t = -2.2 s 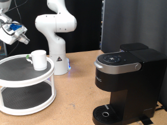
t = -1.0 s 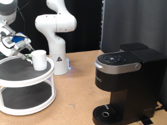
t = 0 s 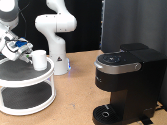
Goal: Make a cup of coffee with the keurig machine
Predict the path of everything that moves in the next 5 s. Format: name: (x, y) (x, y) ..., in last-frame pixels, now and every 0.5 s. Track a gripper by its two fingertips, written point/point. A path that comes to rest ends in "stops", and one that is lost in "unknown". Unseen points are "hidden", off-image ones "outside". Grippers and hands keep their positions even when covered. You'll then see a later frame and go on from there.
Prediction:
white mug with green-marked handle: (39, 60) (39, 60) (39, 58) (41, 52) (44, 51) (56, 55) (71, 59) (77, 62) (78, 66) (79, 74) (80, 81)
robot gripper: (29, 61)/(35, 55) (30, 59)/(32, 57) (31, 57)/(32, 55) (32, 51)/(33, 50) (36, 50)/(37, 49) (47, 54)/(48, 52) (62, 57)/(63, 55) (68, 60)/(70, 58) (69, 64)/(70, 63) (70, 72)/(72, 70) (72, 79)/(73, 77)

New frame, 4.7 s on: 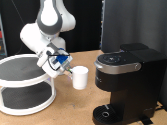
white mug with green-marked handle: (80, 77) (81, 83) (84, 84) (87, 86) (89, 87) (92, 89) (95, 91) (98, 97) (102, 103) (106, 107) (108, 108)
robot gripper: (71, 75)/(73, 73) (73, 81)/(74, 79) (76, 82)/(77, 80) (79, 83)/(80, 82) (82, 84)/(83, 82) (84, 87)/(85, 85) (87, 88)/(88, 86) (90, 94)/(91, 92) (93, 100)/(95, 98) (97, 104)/(99, 101) (98, 105)/(101, 97)

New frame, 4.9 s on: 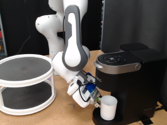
robot gripper: (99, 106)/(102, 98) (96, 104)/(100, 94) (93, 97)/(98, 87) (89, 90)/(94, 81) (87, 84)/(91, 75) (86, 73)/(89, 64) (85, 58)/(90, 50) (82, 38)/(88, 31) (86, 35)/(89, 30) (96, 34)/(94, 29) (106, 32)/(98, 28)

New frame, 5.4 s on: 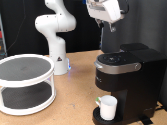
robot gripper: (114, 31)/(102, 27) (115, 31)/(101, 27) (124, 28)/(110, 24) (123, 37)/(109, 31) (122, 44)/(111, 39) (118, 49)/(111, 46) (114, 53)/(111, 52) (112, 58)/(110, 57) (111, 60)/(109, 59) (110, 60)/(108, 59) (109, 61)/(107, 59)

